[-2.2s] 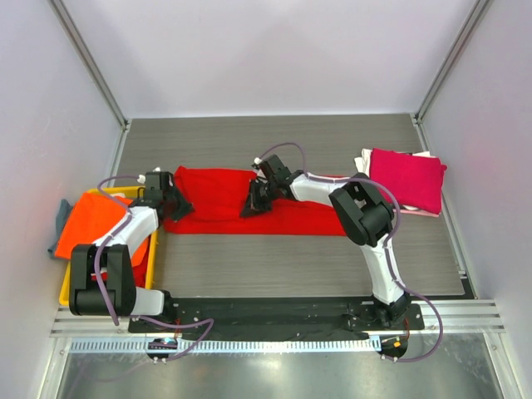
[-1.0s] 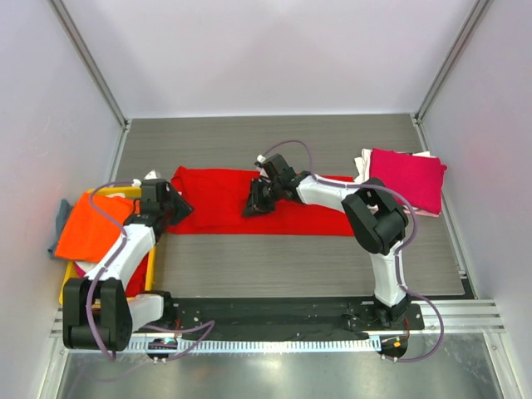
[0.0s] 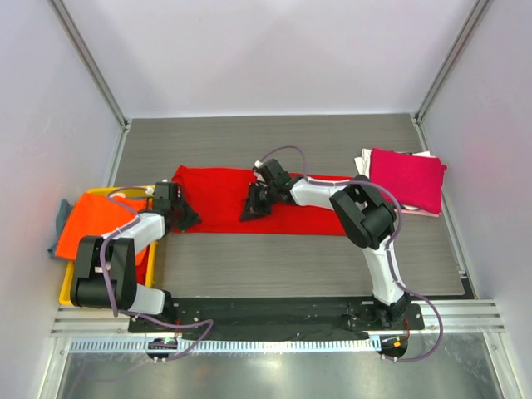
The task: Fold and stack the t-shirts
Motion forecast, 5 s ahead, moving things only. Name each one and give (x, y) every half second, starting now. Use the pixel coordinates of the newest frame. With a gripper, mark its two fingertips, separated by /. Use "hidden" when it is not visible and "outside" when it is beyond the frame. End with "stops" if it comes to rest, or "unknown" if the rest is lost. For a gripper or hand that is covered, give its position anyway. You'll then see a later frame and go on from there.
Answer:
red t-shirt: (258, 202) (258, 202) (258, 202) (258, 202) (254, 200) (254, 219) (264, 219) stops
robot's left gripper: (199, 219)/(199, 219) (191, 198)/(191, 198) (194, 181)/(194, 181) (197, 171)/(197, 171) (210, 150)/(210, 150) (267, 146)/(267, 146) (295, 146)/(297, 145) (281, 120)/(287, 115) (288, 206)/(296, 204) (301, 249)/(305, 249) (296, 276)/(299, 276)
robot's right gripper: (242, 218)/(243, 219) (287, 201)/(287, 201) (329, 215)/(329, 215) (339, 227)/(339, 227) (314, 241)/(314, 241) (242, 269)/(243, 269) (292, 197)/(298, 198) (301, 177)/(314, 184) (291, 160)/(300, 167) (291, 159)/(296, 164) (292, 154)/(295, 158)

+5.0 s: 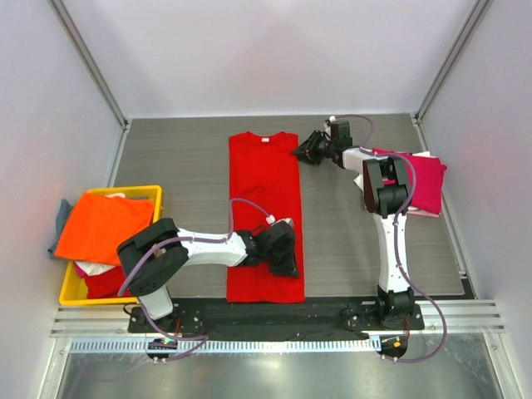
red t-shirt: (265, 219) (267, 216) (269, 213) (275, 202) (275, 202) (275, 202) (275, 202) (275, 202) (275, 202) (276, 203) (277, 189)
robot's left gripper: (296, 276)/(299, 276) (300, 281)/(302, 280) (299, 276)/(309, 274) (264, 218)/(275, 213) (229, 246)/(240, 239) (228, 262)/(239, 255) (234, 269)/(243, 262) (238, 271)/(243, 268) (241, 272)/(241, 272) (241, 272)/(241, 272) (249, 245)/(249, 245)
robot's right gripper: (292, 154)/(295, 158) (293, 143)/(295, 145) (295, 136)/(295, 137) (304, 120)/(309, 128) (309, 155)/(318, 162) (313, 254)/(323, 257) (308, 269)/(318, 271) (310, 273)/(311, 273) (312, 273)/(312, 273) (316, 276)/(316, 276) (314, 240)/(314, 240)

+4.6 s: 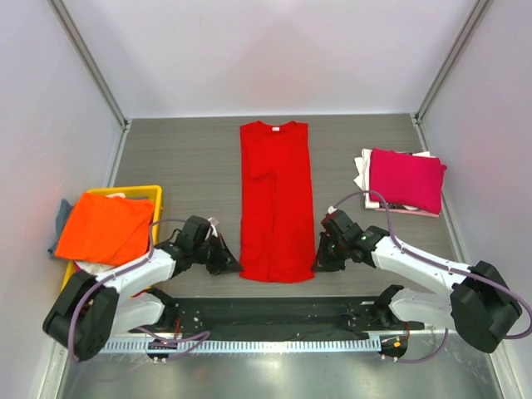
red t-shirt: (277, 203) (277, 185) (277, 174) (277, 171) (277, 169) (277, 169) (277, 169) (276, 170) (276, 176) (277, 186) (277, 197)
robot's left gripper: (242, 268)/(242, 268) (248, 228)/(248, 228) (243, 187)/(243, 187) (246, 172)/(246, 172) (247, 166)/(247, 165) (246, 172)/(246, 172) (243, 173)/(243, 173) (237, 180)/(237, 180) (235, 215)/(235, 215) (239, 235)/(239, 235) (246, 258)/(246, 258)
robot's right gripper: (313, 269)/(314, 269) (314, 224)/(315, 224) (311, 183)/(312, 183) (312, 171)/(312, 171) (308, 164)/(308, 164) (308, 164)/(308, 164) (309, 168)/(309, 168) (310, 173)/(310, 173) (316, 219)/(316, 219) (322, 234)/(322, 234) (318, 257)/(324, 260)

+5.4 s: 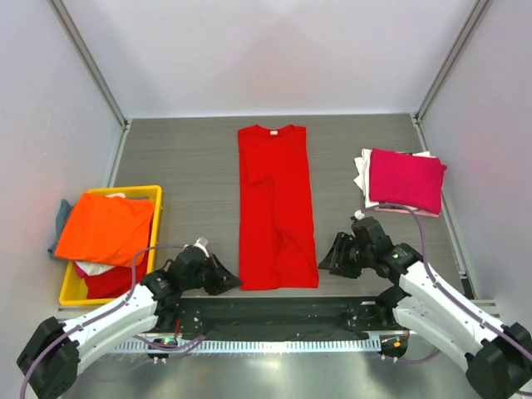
robot's left gripper: (241, 282)/(241, 282) (239, 283)/(240, 283) (238, 283)/(239, 283) (238, 283)/(239, 282) (238, 283)/(239, 283) (238, 283)/(239, 283) (238, 282)/(239, 282) (238, 282)/(239, 281) (238, 281)/(239, 280) (241, 246)/(242, 245) (243, 252)/(249, 246)
robot's right gripper: (319, 267)/(330, 272) (283, 268)/(293, 266) (270, 266)/(279, 263) (273, 270)/(277, 269) (274, 272)/(274, 272) (272, 282)/(278, 279) (289, 275)/(300, 273) (314, 281)/(326, 281) (311, 282)/(311, 282) (310, 249)/(310, 249) (312, 246)/(312, 246)

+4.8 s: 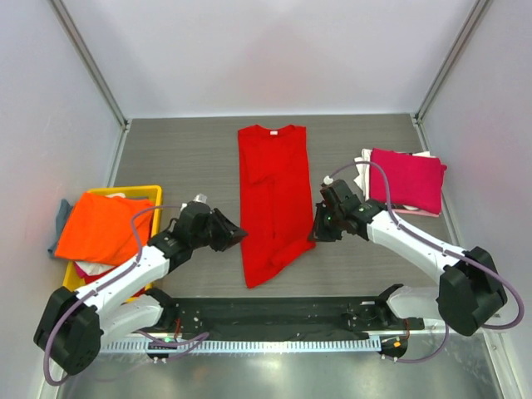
red t-shirt: (274, 201) (275, 205) (276, 206) (276, 204) (275, 191) (275, 182) (275, 177) stops
robot's left gripper: (243, 238)/(246, 233) (238, 281)/(246, 275) (238, 283)/(245, 278) (248, 279)/(248, 279) (243, 240)/(243, 240) (245, 198)/(245, 198) (242, 183)/(242, 183) (243, 173)/(243, 173) (239, 175)/(249, 160) (235, 204)/(246, 194) (237, 218)/(246, 209)
robot's right gripper: (310, 239)/(310, 239) (316, 257)/(316, 257) (317, 263)/(317, 263) (317, 264)/(317, 264) (309, 235)/(309, 235) (311, 202)/(311, 202) (310, 182)/(310, 182) (308, 173)/(308, 173) (300, 164)/(316, 172) (311, 195)/(322, 200) (307, 215)/(315, 219)

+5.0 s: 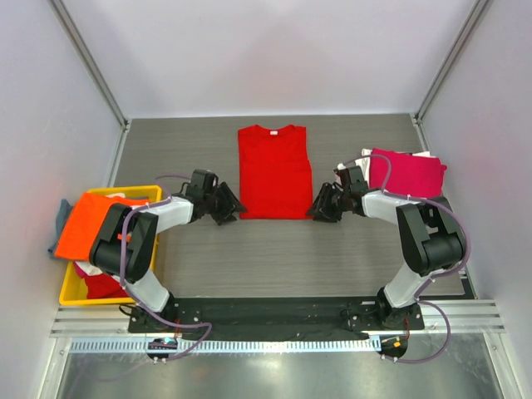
red t-shirt: (274, 173) (274, 174) (275, 175) (272, 190) (273, 201) (271, 195) (270, 186) (268, 181) (268, 181) (267, 184) (266, 187)
robot's left gripper: (237, 218)/(246, 210) (241, 217)/(246, 212) (245, 220)/(245, 220) (245, 233)/(245, 233) (244, 241)/(244, 241) (239, 206)/(239, 206) (230, 175)/(230, 175) (231, 167)/(232, 166) (219, 176)/(229, 163) (224, 186)/(233, 177) (225, 189)/(236, 179)
robot's right gripper: (307, 215)/(314, 218) (309, 217)/(310, 217) (311, 219)/(311, 219) (317, 220)/(318, 220) (324, 216)/(325, 216) (315, 183)/(316, 183) (304, 157)/(304, 157) (297, 150)/(300, 152) (295, 154)/(309, 162) (293, 176)/(298, 179) (296, 183)/(310, 190)

